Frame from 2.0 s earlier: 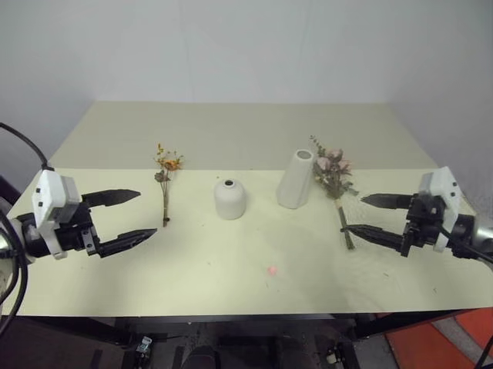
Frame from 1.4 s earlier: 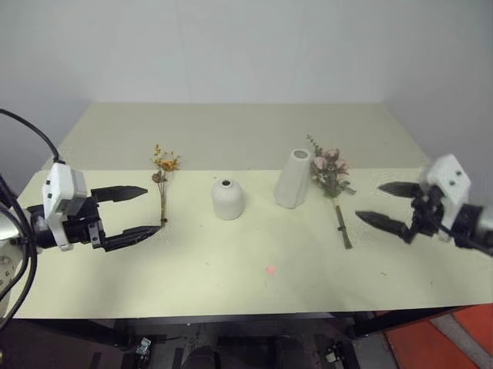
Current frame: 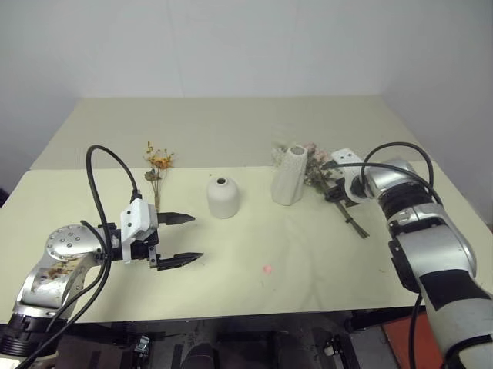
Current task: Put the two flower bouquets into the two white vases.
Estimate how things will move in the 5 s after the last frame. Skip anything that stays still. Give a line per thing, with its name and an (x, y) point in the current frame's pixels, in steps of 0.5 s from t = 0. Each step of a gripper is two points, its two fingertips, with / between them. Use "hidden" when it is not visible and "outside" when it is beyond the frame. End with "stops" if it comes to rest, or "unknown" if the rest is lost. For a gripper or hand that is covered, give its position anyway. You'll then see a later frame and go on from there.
pink rose bouquet: (320, 181) (361, 84) (392, 39) (373, 43) (363, 48) (364, 43) (370, 42) (359, 52) (337, 57) (332, 62) (328, 68)
left gripper: (196, 219)/(204, 254) (191, 215)/(200, 250) (187, 211)/(197, 245) (182, 210)/(192, 243) (179, 209)/(190, 243) stops
right gripper: (321, 167)/(326, 192) (349, 99)/(344, 101) (359, 56)/(354, 54) (339, 65)/(334, 63) (326, 81)/(321, 79) (328, 75)/(323, 74) (331, 73)/(327, 72) (323, 90)/(319, 88) (303, 104)/(299, 102) (303, 111)/(298, 109) (307, 114)/(295, 112)

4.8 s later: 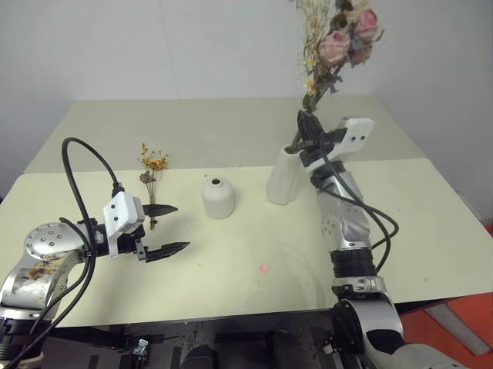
pink rose bouquet: (331, 62) (324, 77) (313, 85) (303, 92) (312, 93) stops
small orange flower bouquet: (153, 179) (153, 179) (156, 178) (158, 178) (165, 176) (172, 176) (169, 120) (173, 60) (191, 73) (219, 89) (221, 98)
left gripper: (178, 209)/(190, 243) (177, 210)/(190, 243) (166, 197)/(177, 214) (158, 188)/(167, 191) (159, 189)/(170, 193) (162, 190)/(169, 192) (167, 144)/(171, 145) (185, 85)/(189, 86) (206, 99)/(210, 100) (226, 119)/(230, 121) (228, 126)/(230, 128)
right gripper: (305, 111)/(300, 110) (310, 118)/(288, 115) (324, 139)/(300, 146) (339, 161)/(314, 178) (325, 177)/(305, 198) (320, 184)/(301, 206) (323, 183)/(303, 204) (322, 188)/(300, 208) (329, 191)/(304, 209) (333, 191)/(307, 208) (334, 191)/(308, 207)

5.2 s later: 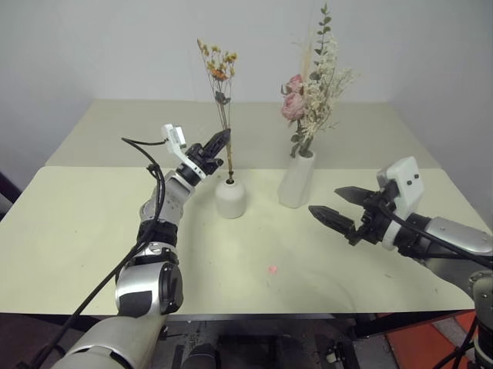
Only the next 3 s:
small orange flower bouquet: (222, 101) (223, 108) (223, 97) (224, 105) (226, 112) (235, 126) (244, 143)
left gripper: (228, 128)/(230, 131) (228, 134)/(230, 135) (229, 129)/(232, 131) (229, 134)/(232, 136) (230, 140)/(233, 141) (233, 149)/(237, 151) (232, 151)/(239, 157)

